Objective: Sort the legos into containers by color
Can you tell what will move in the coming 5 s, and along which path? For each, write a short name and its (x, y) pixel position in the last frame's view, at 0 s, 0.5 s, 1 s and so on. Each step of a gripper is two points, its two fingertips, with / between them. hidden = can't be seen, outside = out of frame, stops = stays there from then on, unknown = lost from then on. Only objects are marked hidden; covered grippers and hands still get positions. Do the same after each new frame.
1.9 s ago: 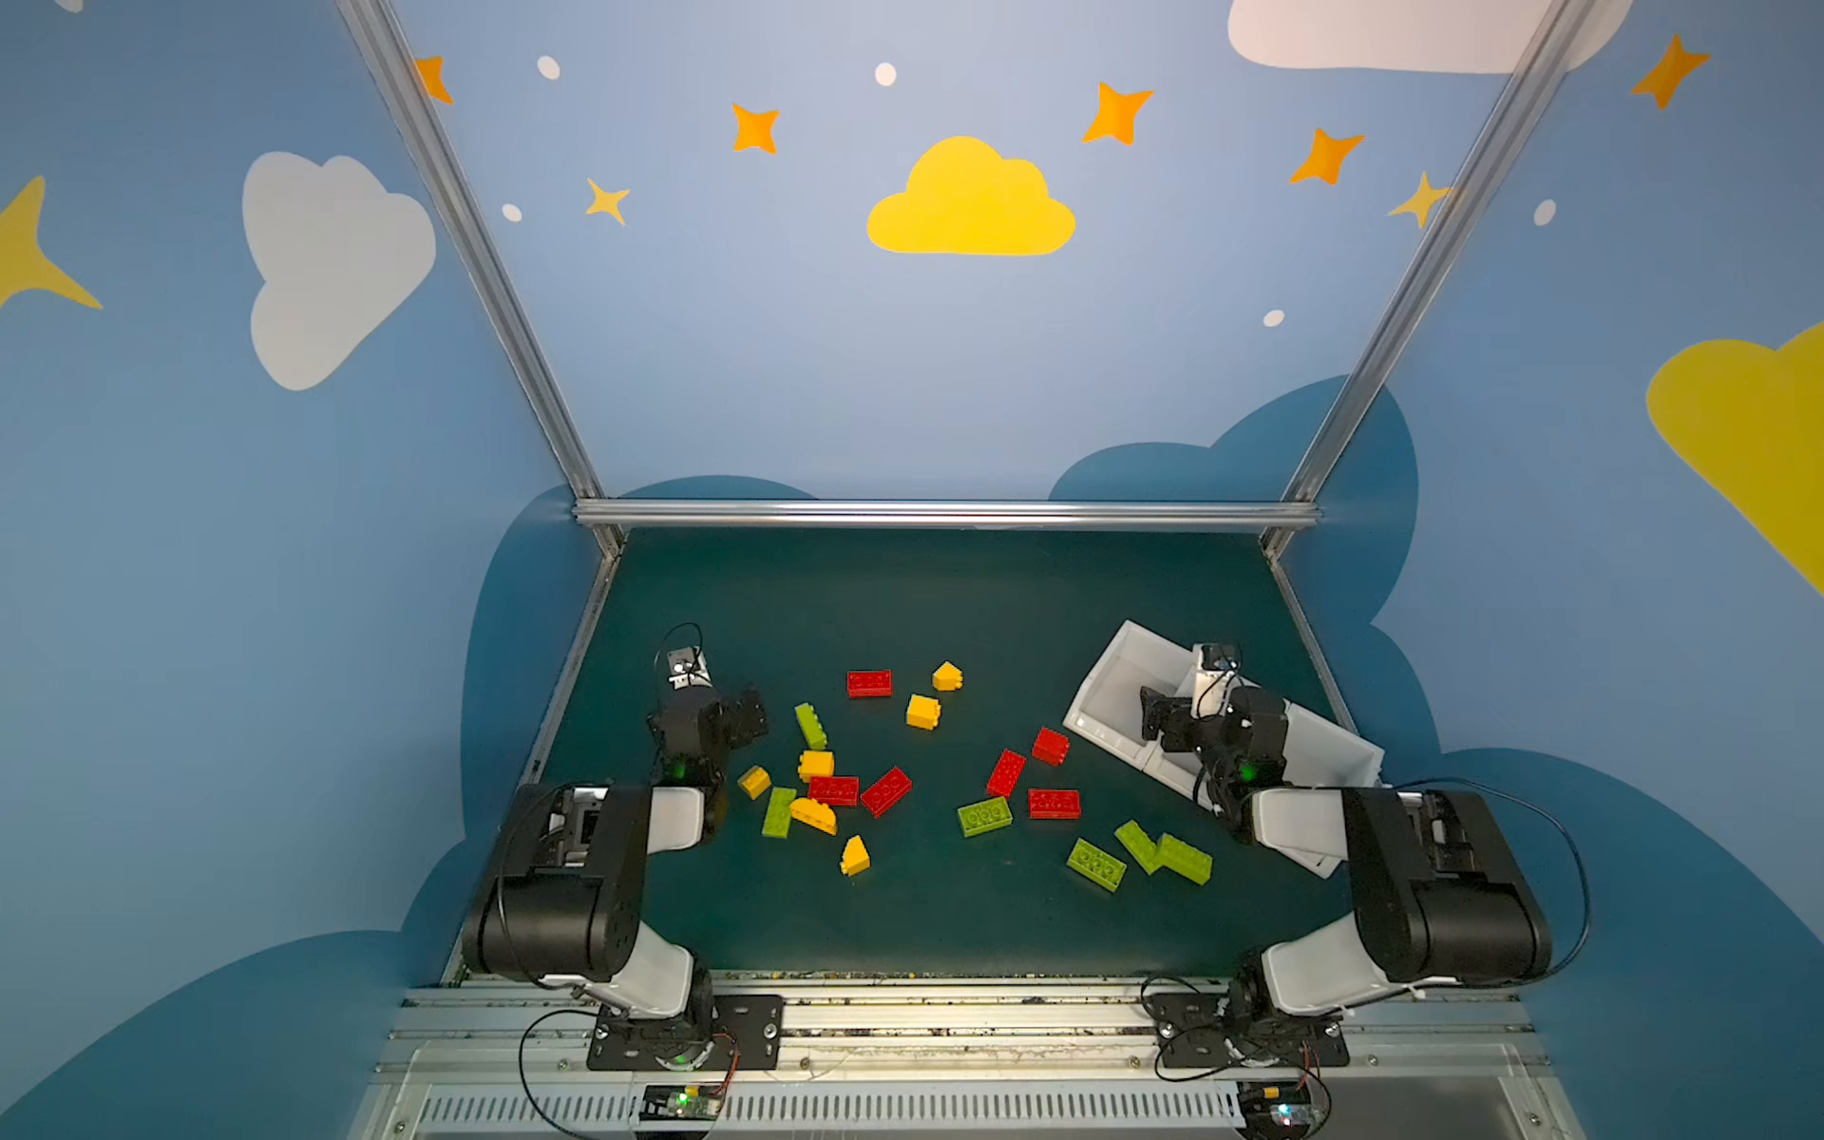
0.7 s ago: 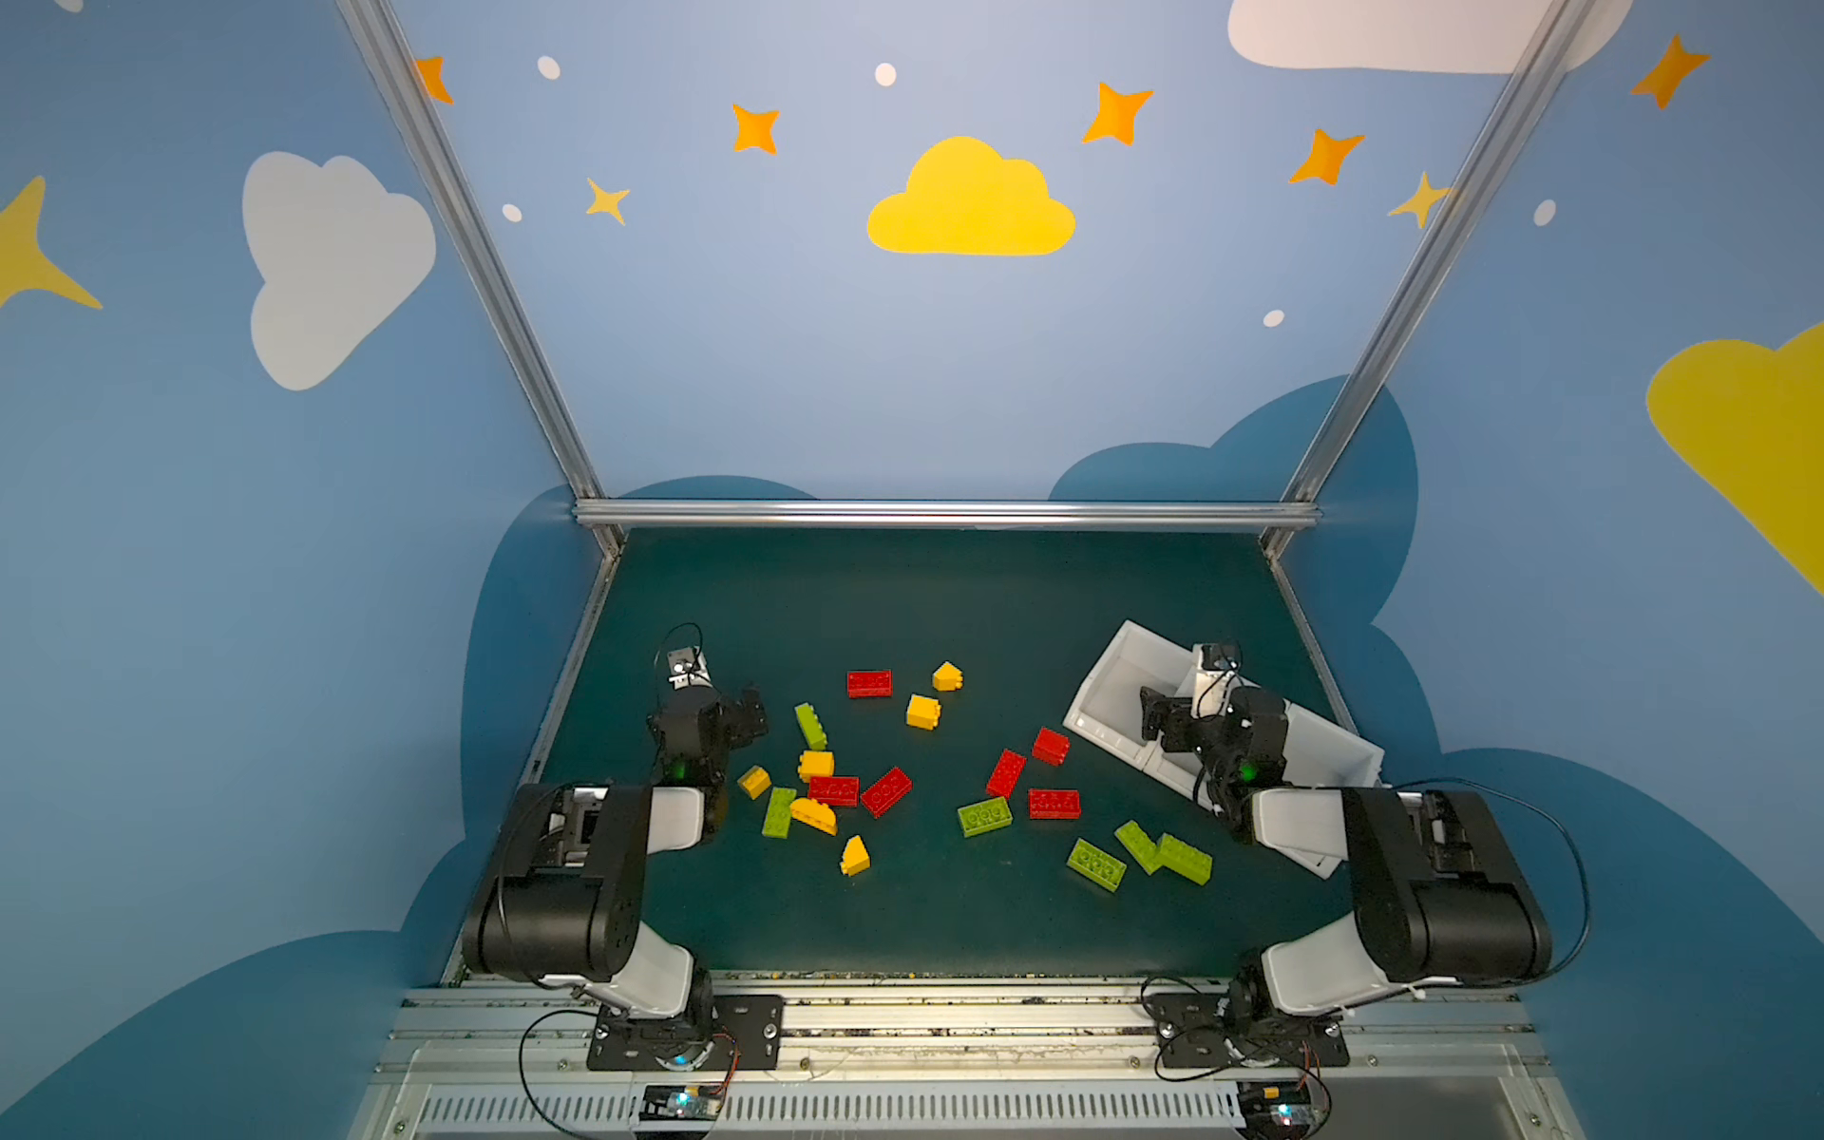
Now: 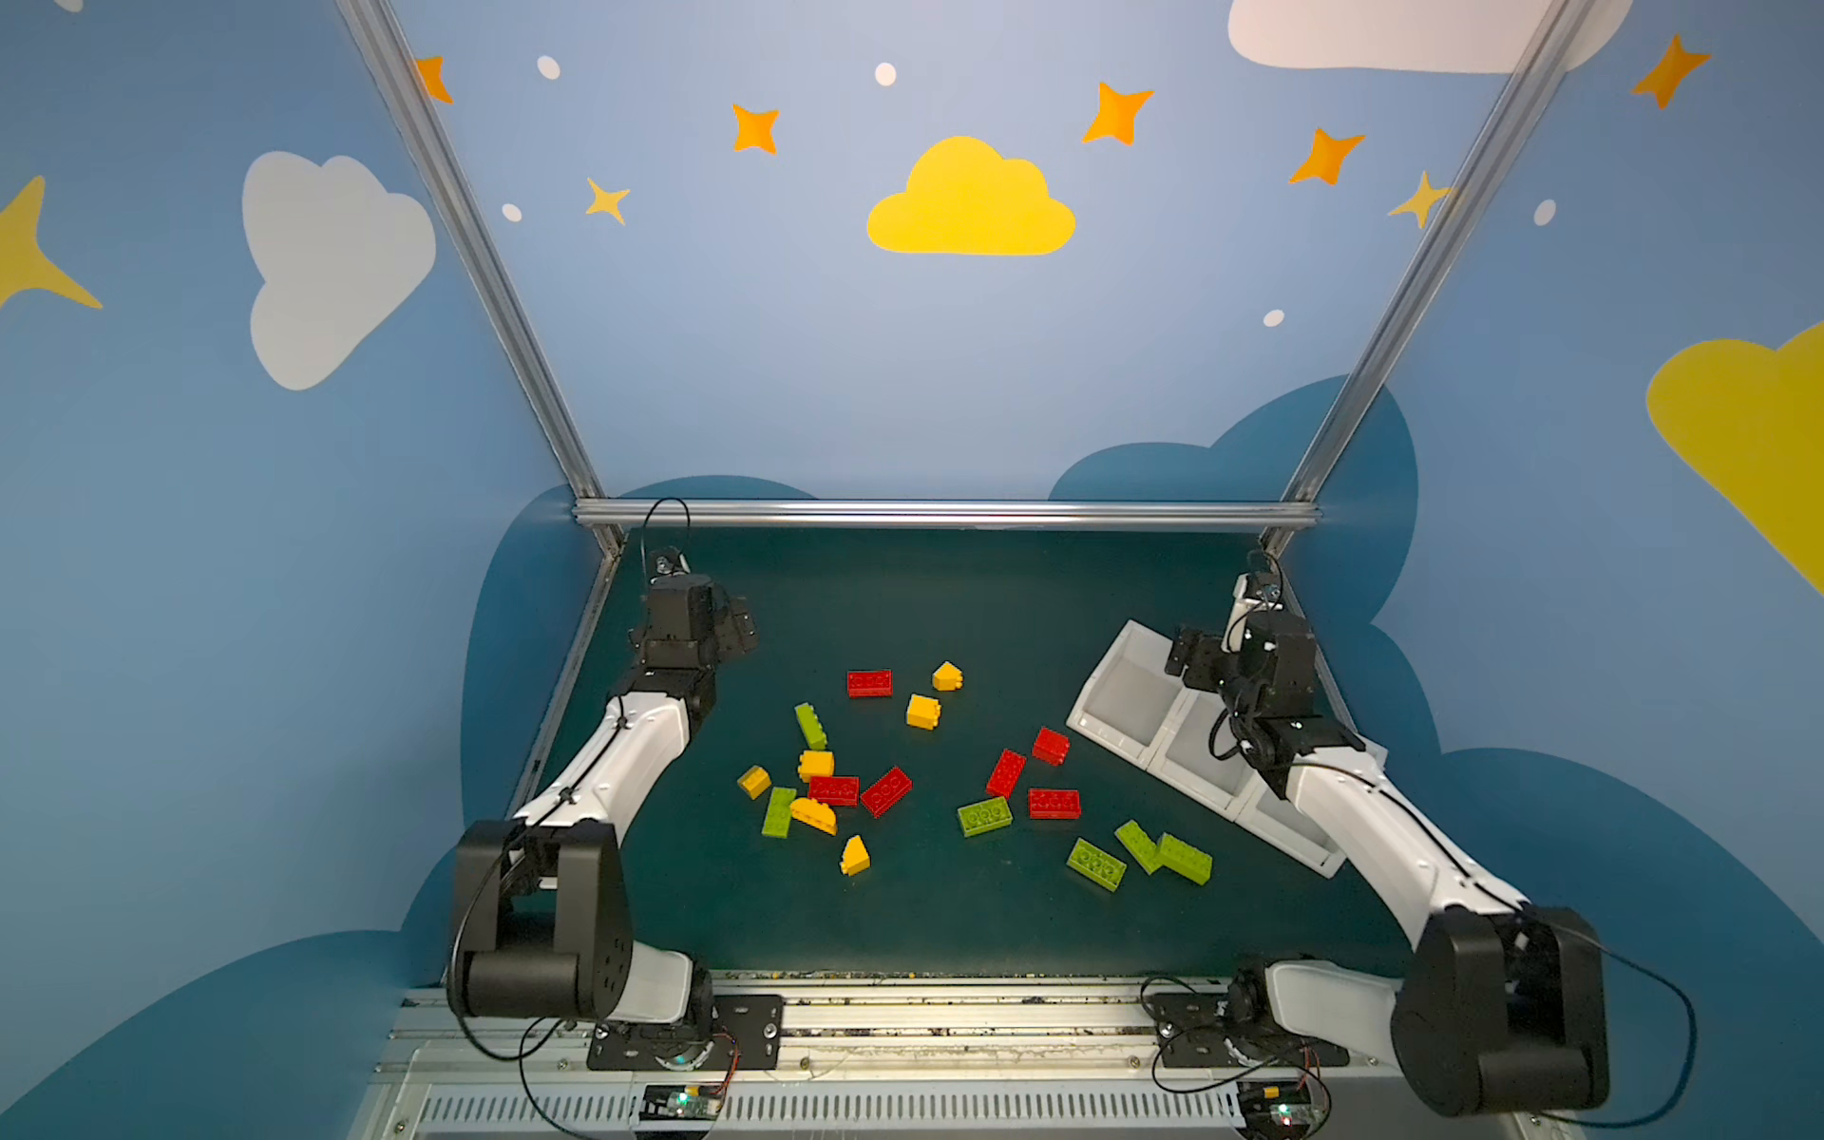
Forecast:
narrow green lego brick: (809, 727) (809, 727) (809, 727) (814, 727) (836, 711) (926, 644) (1080, 630) (1126, 670) (1140, 681) (1154, 693) (1154, 693)
left gripper: (733, 610)/(749, 641) (766, 679)/(795, 696) (788, 722)/(829, 718) (797, 727)/(837, 719) (822, 711)/(848, 705) (912, 644)/(940, 638) (1066, 627)/(1094, 627) (1112, 664)/(1140, 658) (1079, 626)/(1102, 640) (1046, 587)/(1063, 621) (892, 668)/(898, 714)
right gripper: (1180, 636)/(1171, 673) (1087, 685)/(1091, 730) (1055, 720)/(1063, 766) (1045, 734)/(1053, 779) (1048, 732)/(1057, 778) (1075, 715)/(1083, 764) (1089, 732)/(1100, 784) (1097, 752)/(1109, 807) (1079, 774)/(1090, 825) (1060, 795)/(1072, 844) (1000, 815)/(1014, 863)

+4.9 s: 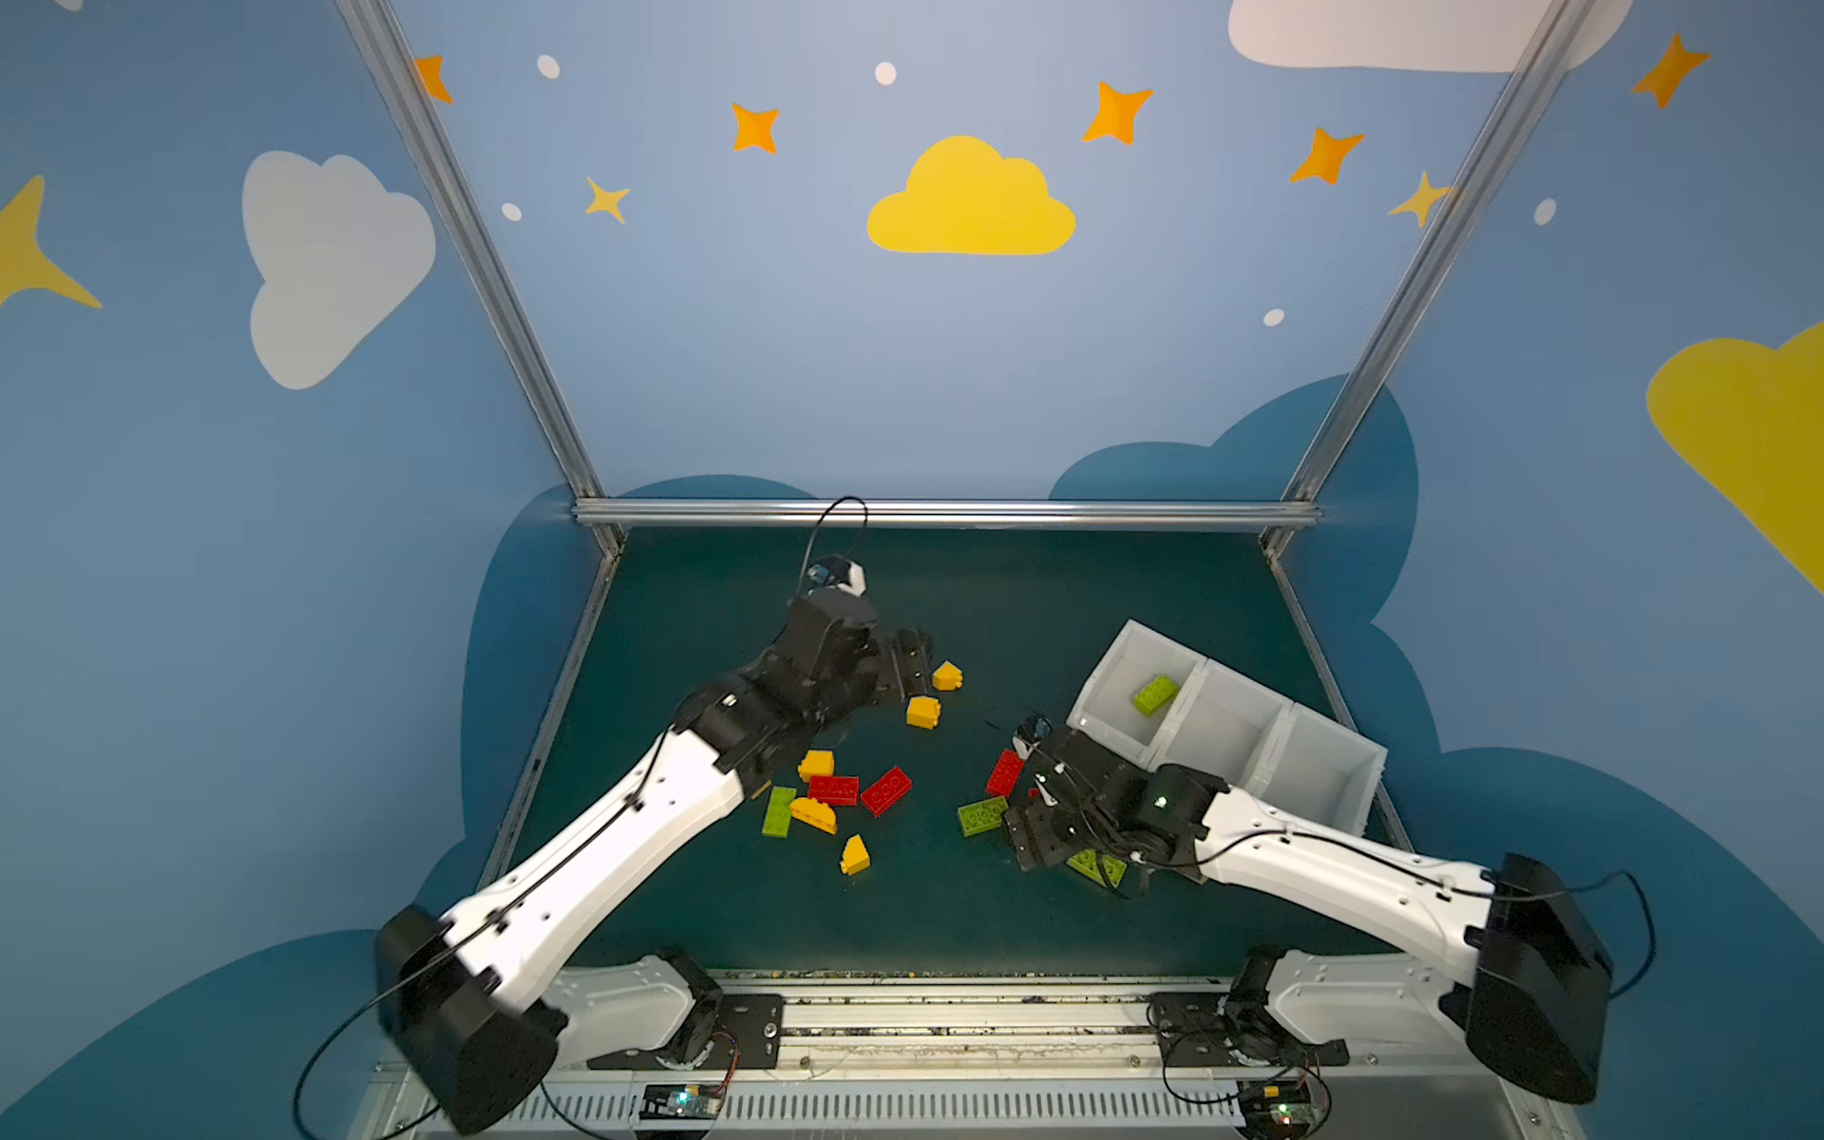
green lego brick: (983, 815) hidden hidden hidden hidden hidden hidden (1117, 704) stops
left gripper: (915, 644)/(921, 690) (801, 764)/(807, 812) (770, 778)/(781, 826) (772, 777)/(784, 825) (775, 775)/(787, 824) (778, 776)/(789, 824) (781, 777)/(792, 824) (784, 778)/(795, 824) (773, 799)/(798, 833) (763, 815)/(802, 838) (760, 813)/(805, 826)
right gripper: (1009, 815)/(1023, 864) (963, 815)/(977, 861) (955, 818)/(966, 858) (970, 779)/(982, 818) (986, 741)/(998, 778) (1032, 710)/(1037, 747) (1077, 678)/(1077, 715) (1123, 647)/(1117, 684) (1085, 696)/(1087, 739) (1054, 736)/(1063, 784) (1050, 742)/(1061, 788)

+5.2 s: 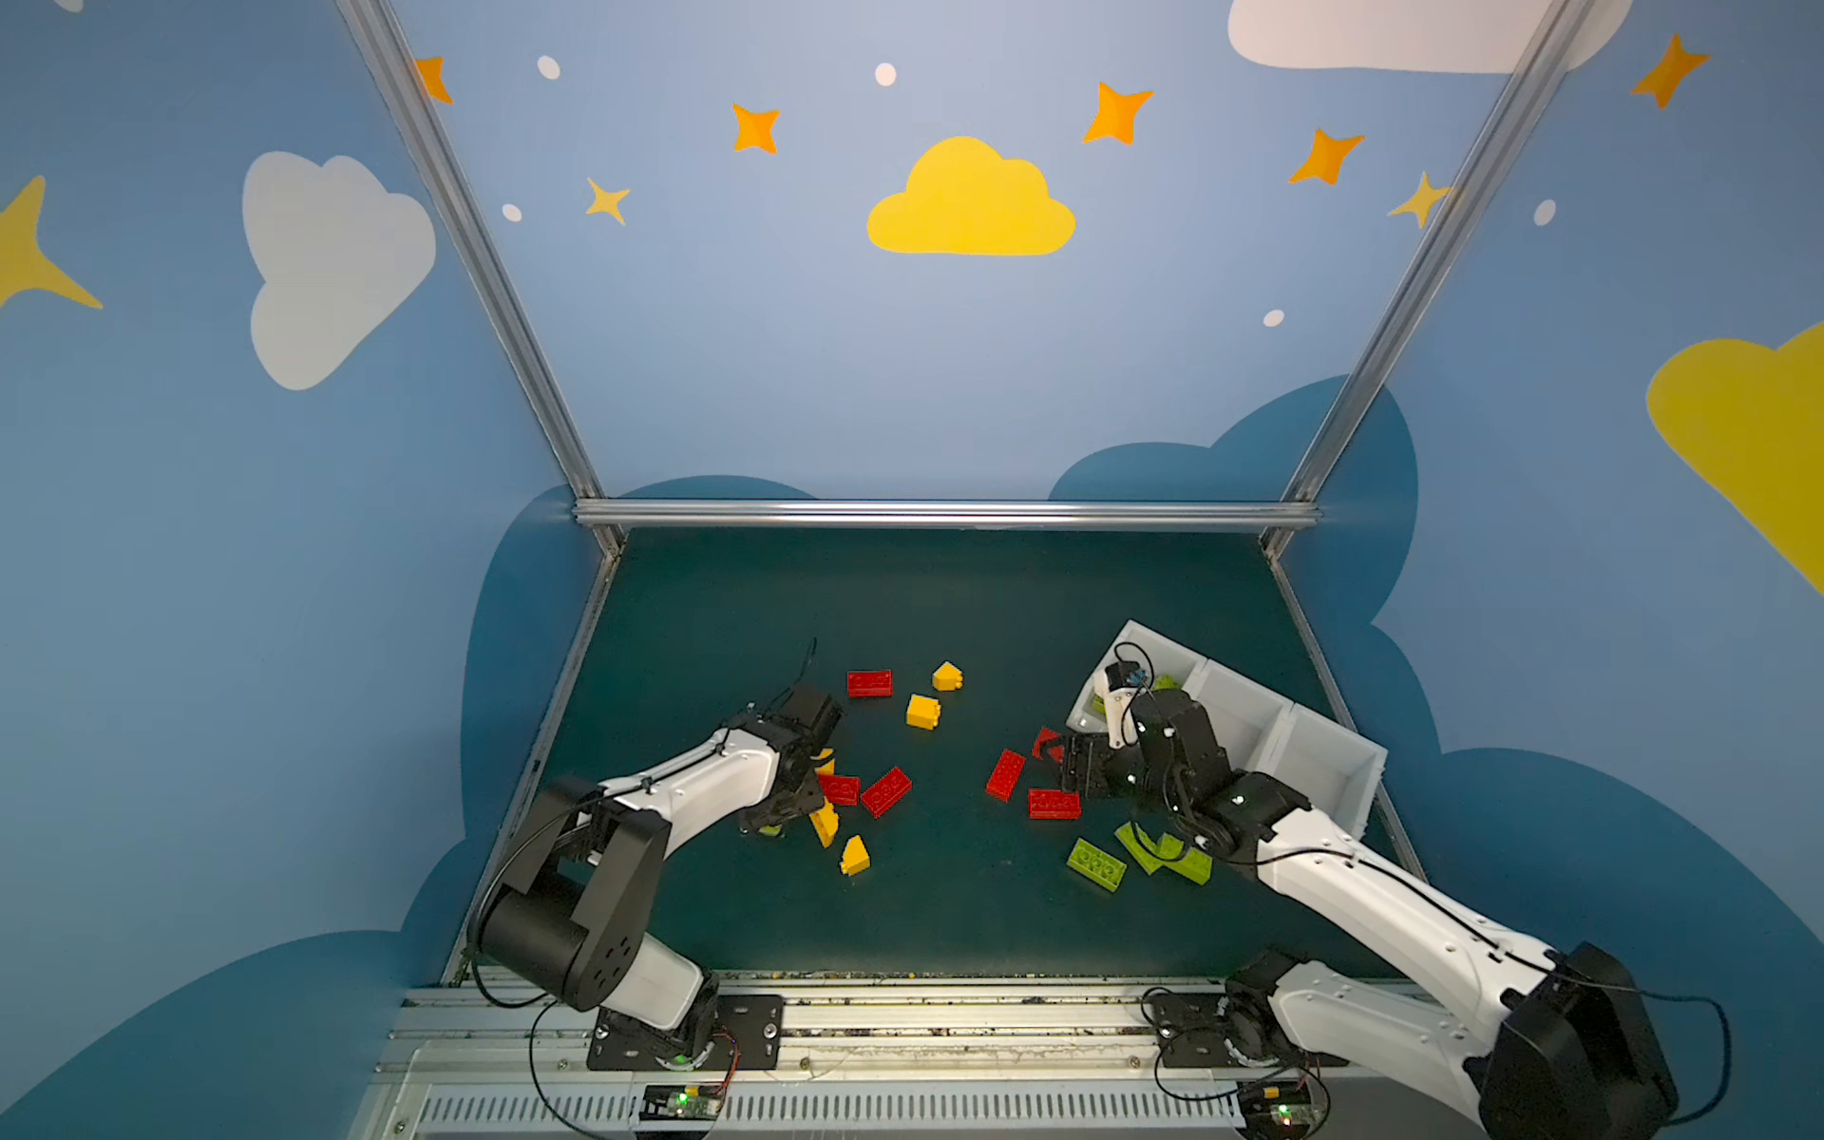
green lego brick: (778, 812) (787, 812) (801, 815) hidden (963, 678) (1131, 658) (1143, 724) stops
left gripper: (758, 812)/(807, 821) (770, 809)/(807, 818) (784, 812)/(818, 821) (847, 748)/(870, 765) (969, 653)/(972, 684) (1131, 636)/(1137, 664) (1140, 636)/(1149, 678) (1102, 655)/(1101, 695) (1028, 706)/(1025, 748) (1003, 735)/(998, 781) (1000, 741)/(995, 787)
right gripper: (1049, 744)/(1060, 789) (1054, 741)/(1066, 789) (1057, 741)/(1069, 789) (1078, 736)/(1090, 784) (1123, 730)/(1137, 778) (1143, 750)/(1163, 804) (1146, 758)/(1166, 812) (1162, 772)/(1170, 824) (1163, 800)/(1178, 852) (1168, 829)/(1194, 872) (1174, 838)/(1189, 869)

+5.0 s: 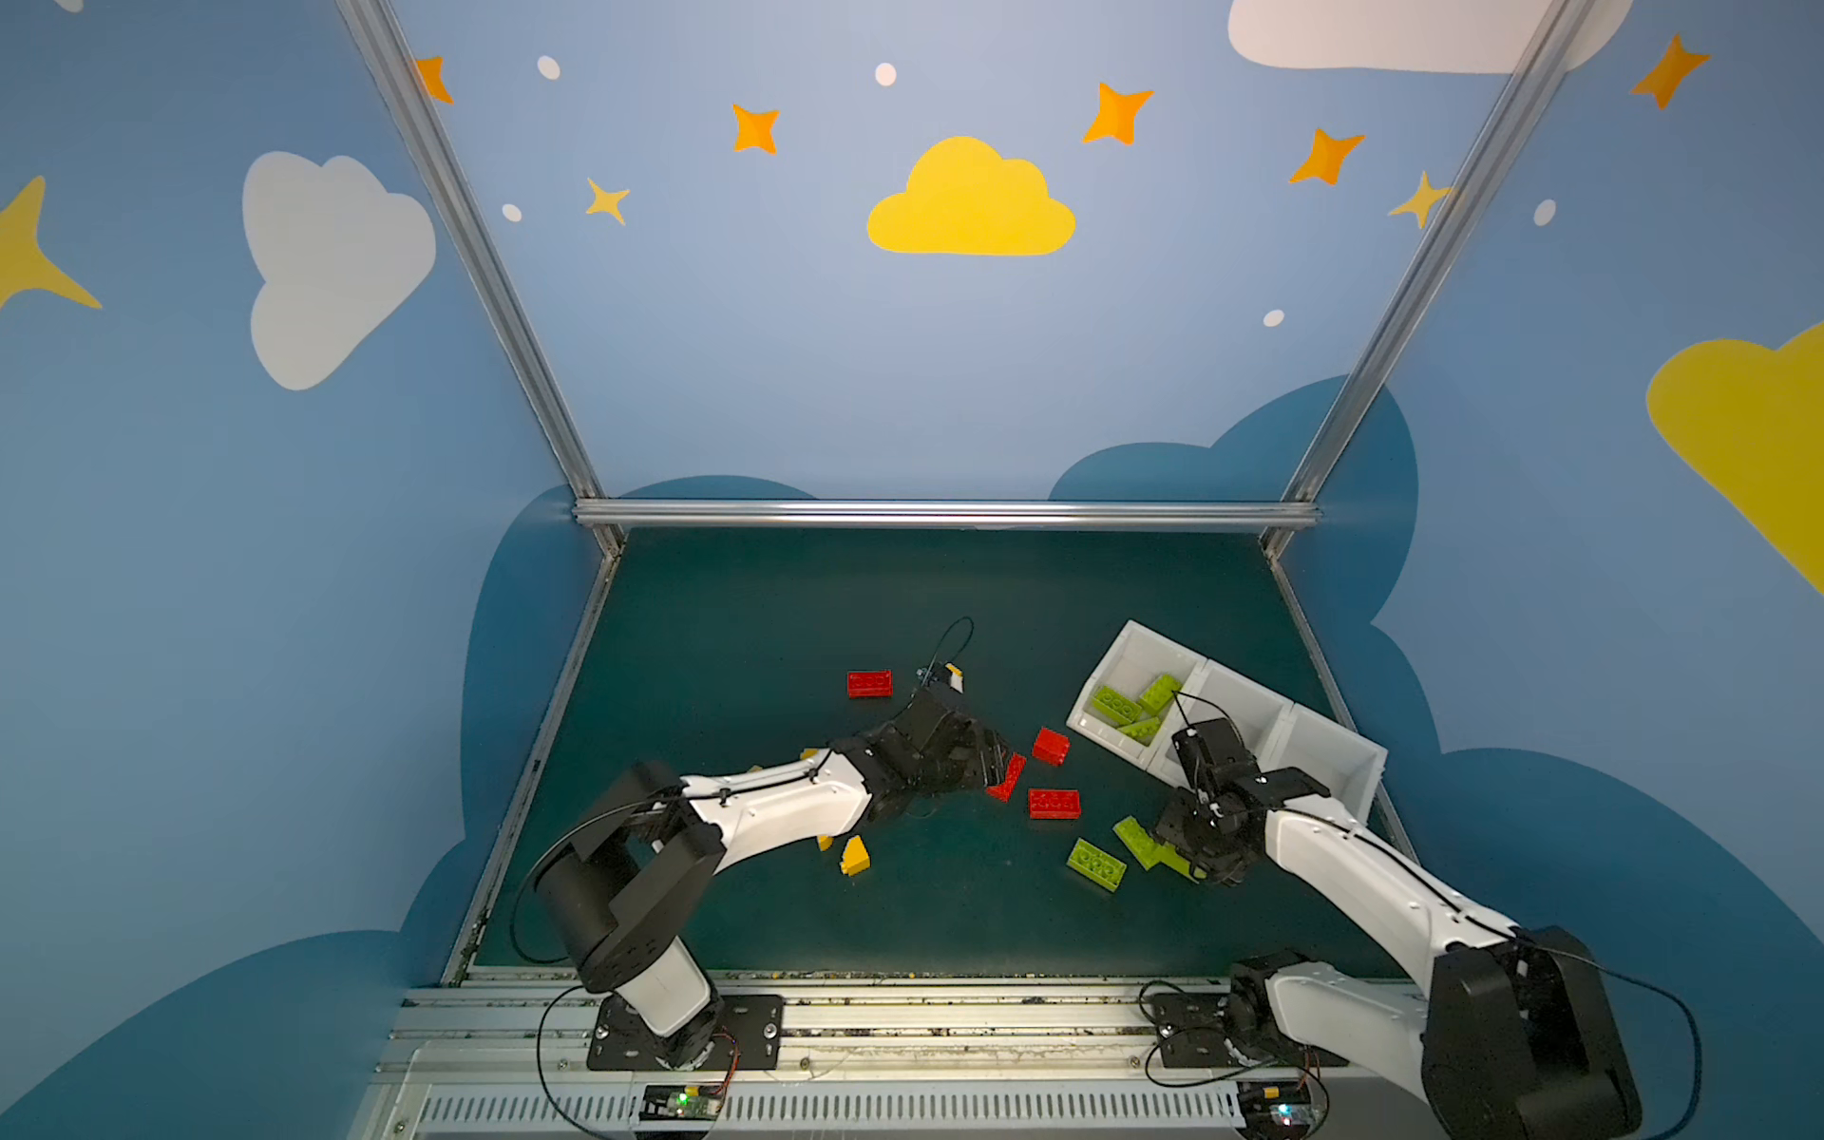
green lego brick: (1180, 855) (1180, 826) (1151, 820) (1126, 813) (1115, 805) (1104, 796) (1101, 783) (1103, 768) (1105, 753) (1119, 729) (1142, 699)
green lego brick: (1137, 841) (1134, 812) (1106, 811) (1082, 809) (1074, 804) (1066, 800) stops
left gripper: (1000, 741)/(995, 787) (998, 747)/(992, 792) (1005, 767)/(1001, 813) (1016, 784)/(1012, 829) (1035, 782)/(1030, 825) (1055, 781)/(1047, 822) (1058, 779)/(1050, 820) (1051, 775)/(1044, 818) (1043, 771)/(1037, 816) (1031, 779)/(1024, 825) (1015, 795)/(1007, 840)
right gripper: (1174, 838)/(1189, 869) (1177, 807)/(1189, 838) (1149, 800)/(1158, 830) (1124, 793)/(1132, 822) (1113, 783)/(1121, 812) (1102, 773)/(1110, 802) (1098, 760)/(1106, 789) (1099, 745)/(1107, 774) (1100, 730)/(1108, 758) (1115, 703)/(1121, 733) (1139, 667)/(1143, 700)

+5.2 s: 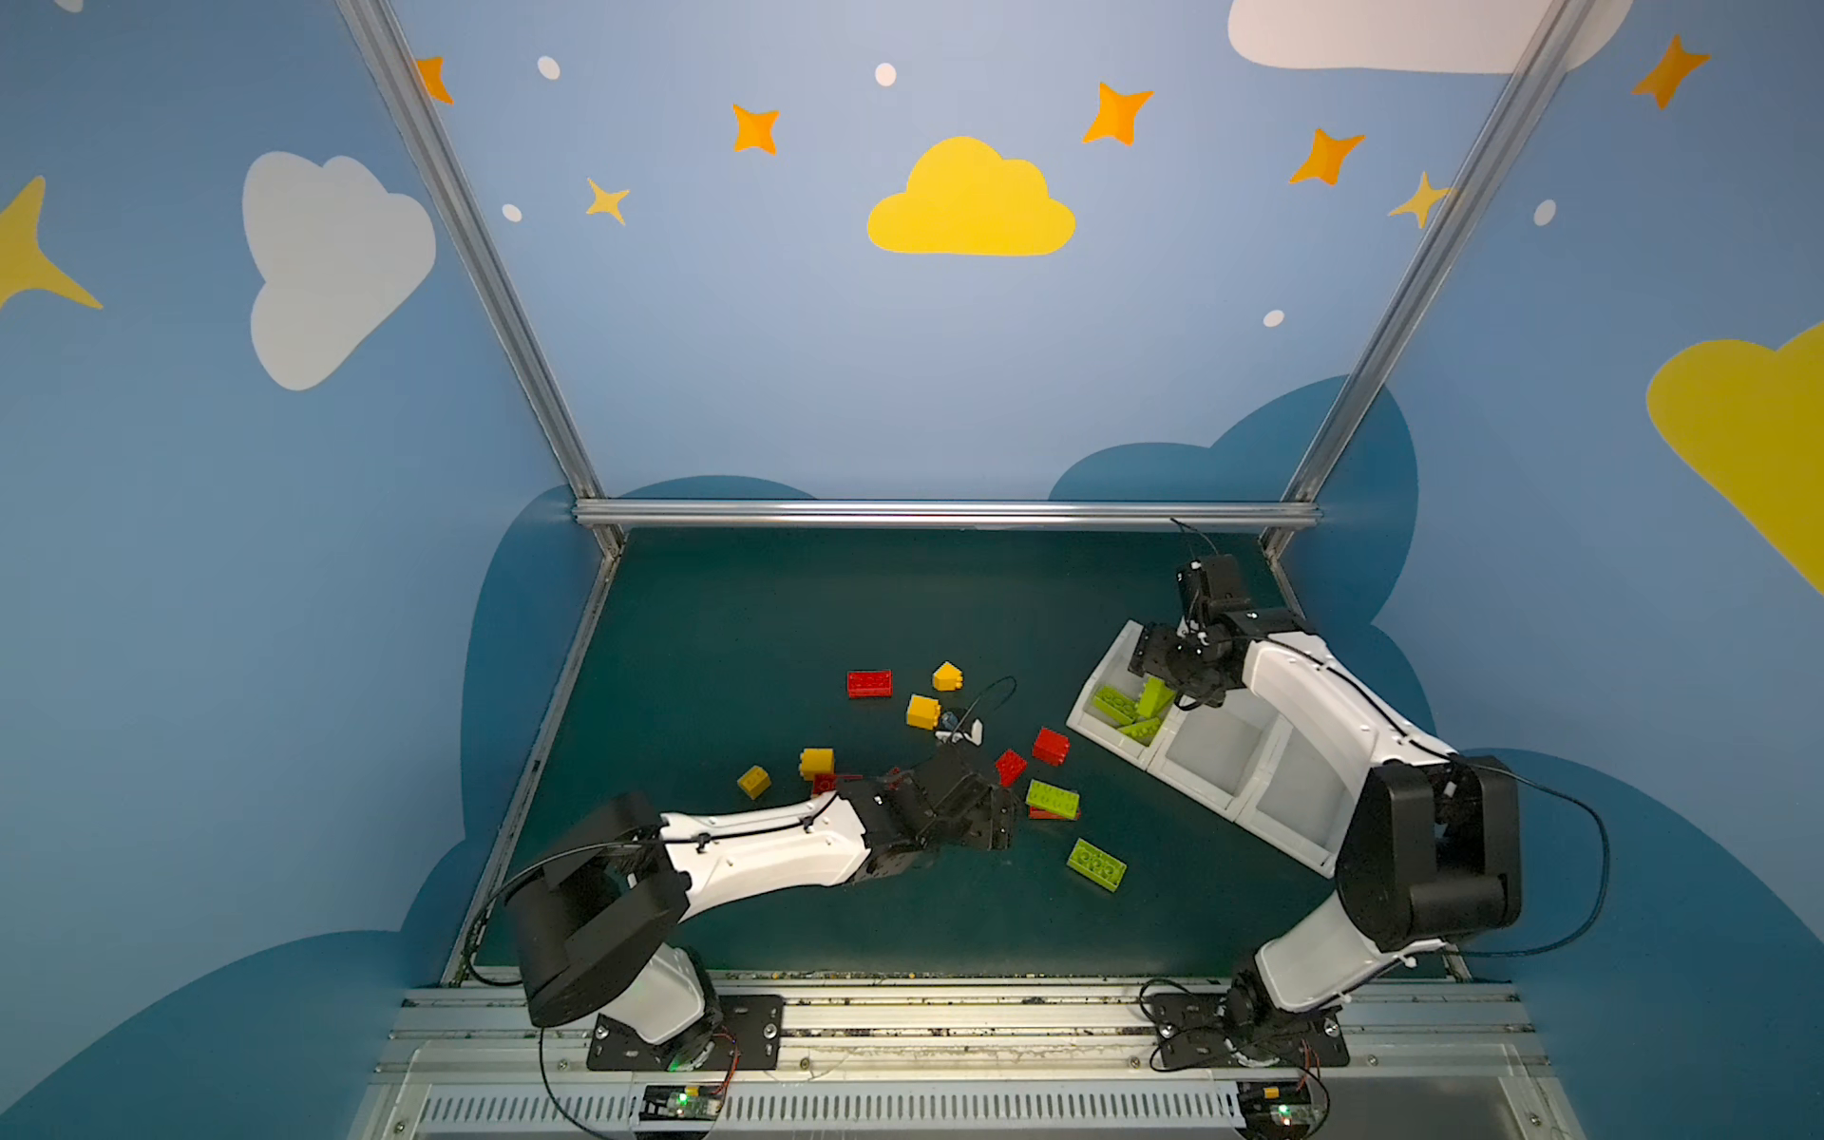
green lego brick: (1054, 801) (1054, 801) hidden hidden hidden hidden hidden hidden hidden (1129, 690) (1129, 690)
left gripper: (1009, 801)/(1000, 846) (1048, 789)/(1037, 834) (1068, 789)/(1057, 832) (1073, 799)/(1063, 835) (1072, 800)/(1063, 830) (1084, 772)/(1075, 803) (1126, 728)/(1116, 759) (1166, 690)/(1155, 720) (1140, 680)/(1129, 715) (1114, 669)/(1103, 711) (1030, 716)/(1022, 760)
right gripper: (1149, 653)/(1151, 687) (1163, 654)/(1162, 696) (1169, 693)/(1171, 738) (1162, 740)/(1172, 788) (1159, 747)/(1170, 795) (1153, 748)/(1168, 799) (1146, 752)/(1164, 805) (1141, 759)/(1160, 813) (1133, 778)/(1147, 829) (1125, 797)/(1134, 846) (1098, 820)/(1105, 867)

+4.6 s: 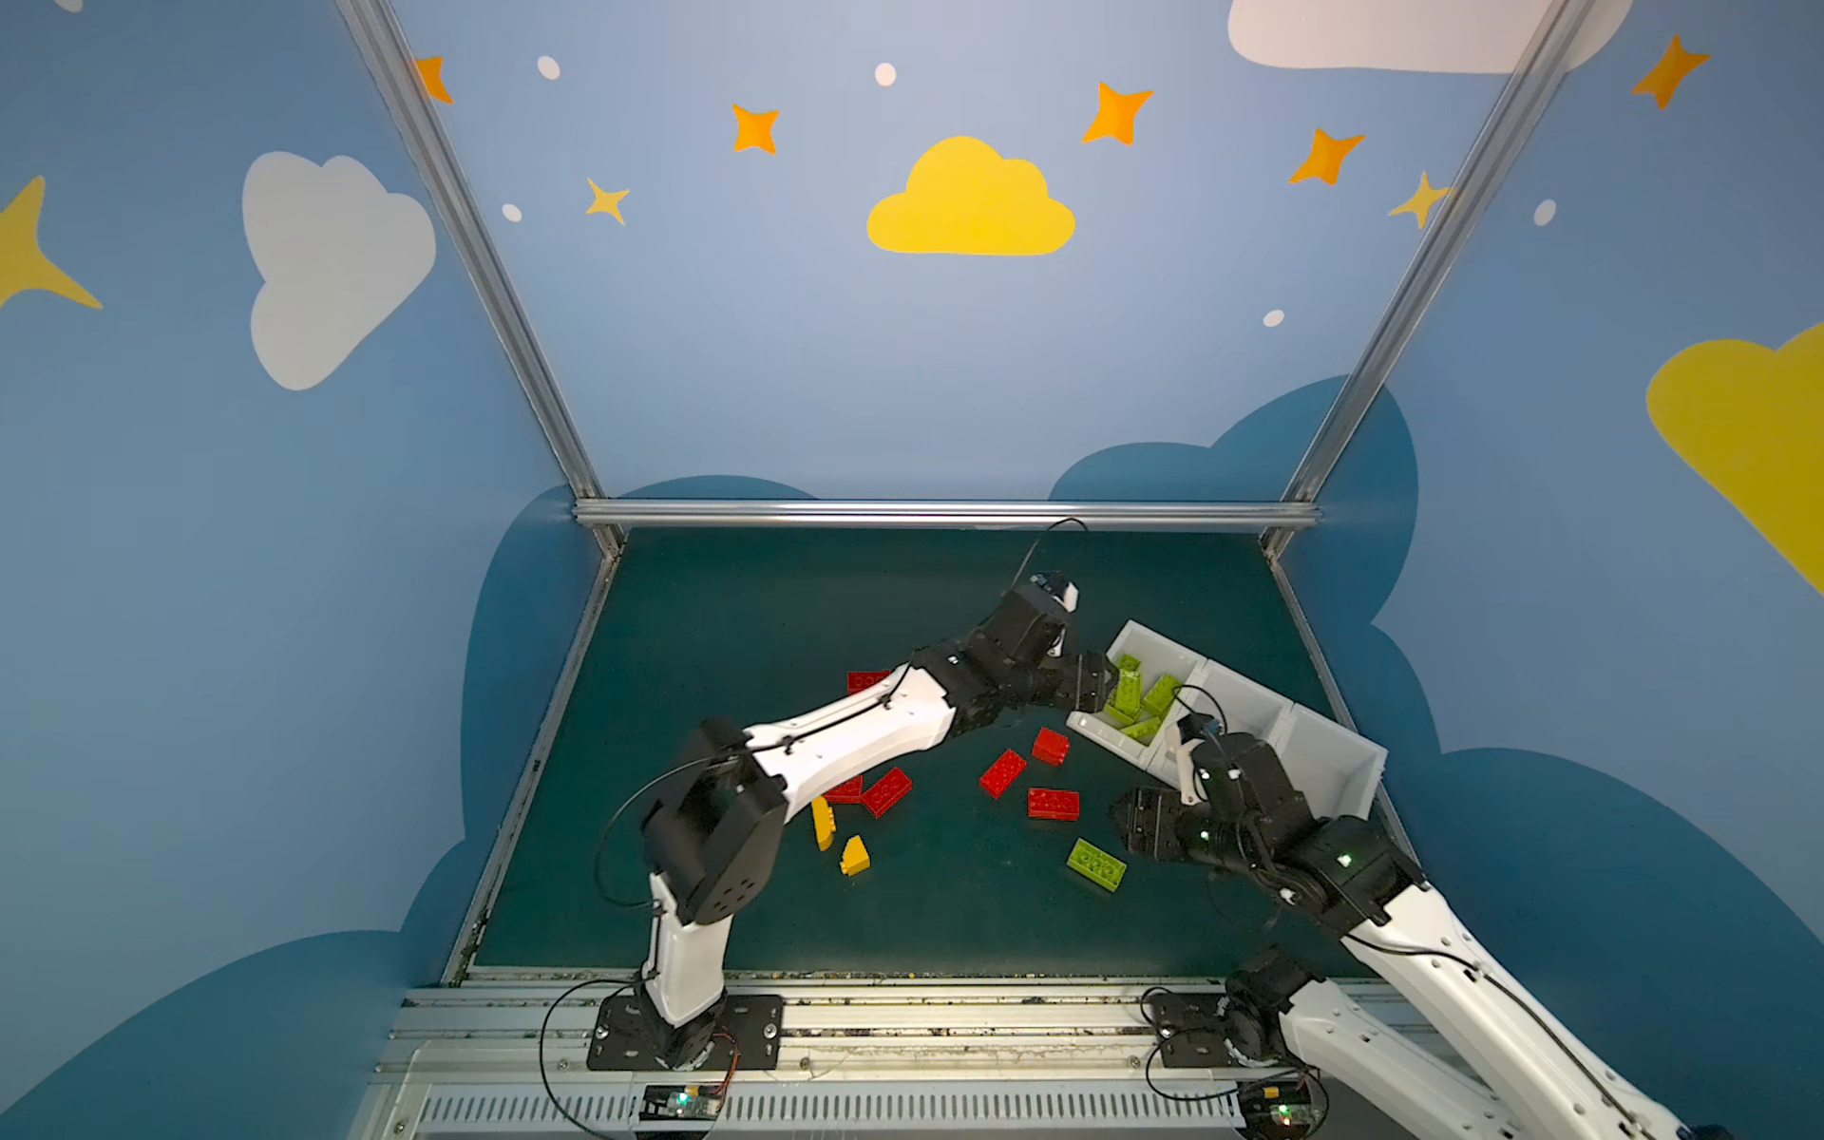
green lego brick: (1094, 864) (1094, 864) hidden hidden hidden hidden (1052, 861) (1048, 862) hidden hidden (1143, 693)
left gripper: (1109, 667)/(1097, 710) (1011, 728)/(1004, 773) (968, 761)/(962, 807) (964, 766)/(958, 812) (958, 768)/(952, 814) (951, 768)/(947, 815) (945, 767)/(942, 814) (940, 768)/(935, 814) (936, 771)/(930, 817) (931, 774)/(925, 820) (922, 777)/(917, 823)
right gripper: (1123, 801)/(1131, 849) (1092, 825)/(1099, 872) (1063, 846)/(1073, 891) (1039, 856)/(1053, 899) (1036, 851)/(1051, 893) (1050, 812)/(1063, 855) (1049, 801)/(1066, 841) (1029, 850)/(1059, 870) (1049, 791)/(1075, 813) (1108, 680)/(1126, 710) (1134, 661)/(1151, 694)

